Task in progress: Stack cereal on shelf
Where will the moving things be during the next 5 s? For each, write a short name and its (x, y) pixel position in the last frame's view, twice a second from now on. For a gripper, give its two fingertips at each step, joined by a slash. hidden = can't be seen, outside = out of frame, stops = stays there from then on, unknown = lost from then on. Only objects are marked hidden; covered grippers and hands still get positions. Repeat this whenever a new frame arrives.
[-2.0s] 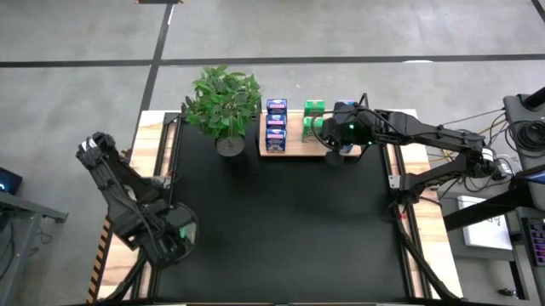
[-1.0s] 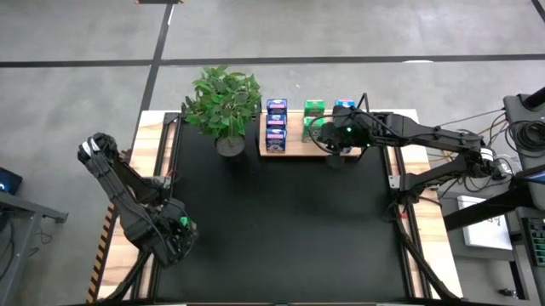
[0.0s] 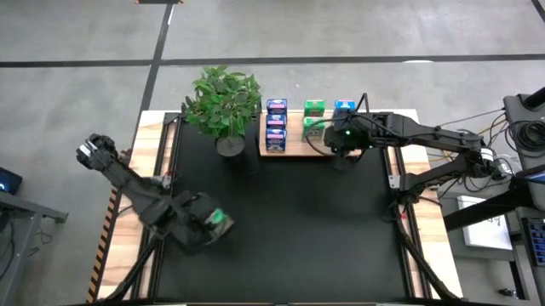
green cereal box: (218, 222) (267, 193) (299, 174) (306, 158) (311, 148) (312, 146) stops
left gripper: (221, 228)/(212, 217) (268, 199)/(264, 187) (299, 180)/(296, 168) (307, 164)/(305, 152) (312, 153)/(309, 142) (313, 152)/(310, 140) (313, 151)/(310, 139) (314, 151)/(310, 139) (314, 151)/(310, 137) (313, 154)/(309, 138) (307, 162)/(303, 149)
right gripper: (339, 149)/(340, 135) (342, 154)/(342, 141) (345, 158)/(345, 145) (347, 159)/(347, 146) (348, 159)/(347, 146) (348, 159)/(347, 146) (348, 159)/(347, 146) (348, 159)/(347, 146) (348, 159)/(347, 146) (347, 159)/(346, 147) (340, 160)/(339, 148)

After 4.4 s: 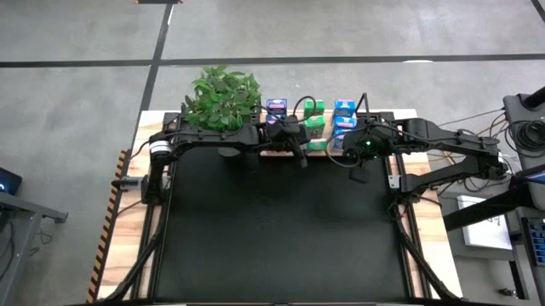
left gripper: (314, 152)/(310, 136) (308, 160)/(304, 147) (301, 169)/(298, 157) (294, 175)/(291, 165) (280, 174)/(278, 164) (266, 174)/(264, 163) (256, 173)/(254, 161) stops
right gripper: (348, 159)/(347, 146) (341, 160)/(340, 148) (334, 161)/(333, 150) (328, 160)/(327, 150) (326, 154)/(321, 144) (324, 147)/(315, 138) (322, 141)/(311, 132) stops

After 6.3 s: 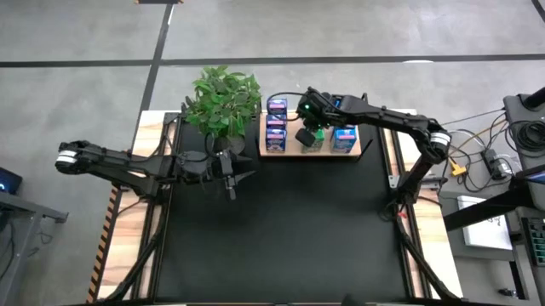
right gripper: (323, 134)/(304, 130) (322, 133)/(303, 129) (324, 128)/(305, 124) (326, 125)/(308, 120) (324, 127)/(305, 122) (323, 125)/(304, 120) (324, 119)/(305, 115) (324, 113)/(306, 109) stops

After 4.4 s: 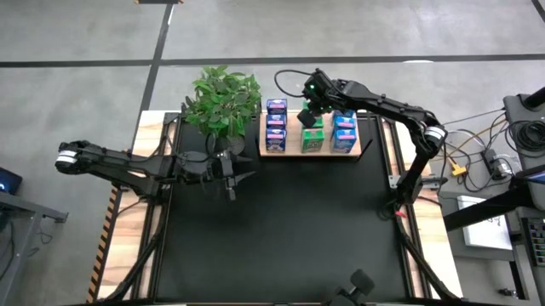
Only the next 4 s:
left gripper: (256, 172)/(254, 160) (256, 172)/(254, 160) (256, 173)/(254, 161) (254, 177)/(253, 165) (246, 181)/(245, 171) (227, 183)/(227, 177) (211, 184)/(211, 181) (204, 181)/(204, 179) (205, 182)/(205, 180)
right gripper: (322, 113)/(303, 109) (322, 112)/(303, 108) (319, 115)/(302, 111) (305, 134)/(299, 129) (303, 150)/(303, 145) (317, 161)/(317, 157) (329, 169)/(329, 167) (337, 170)/(337, 168) (349, 171)/(349, 168)

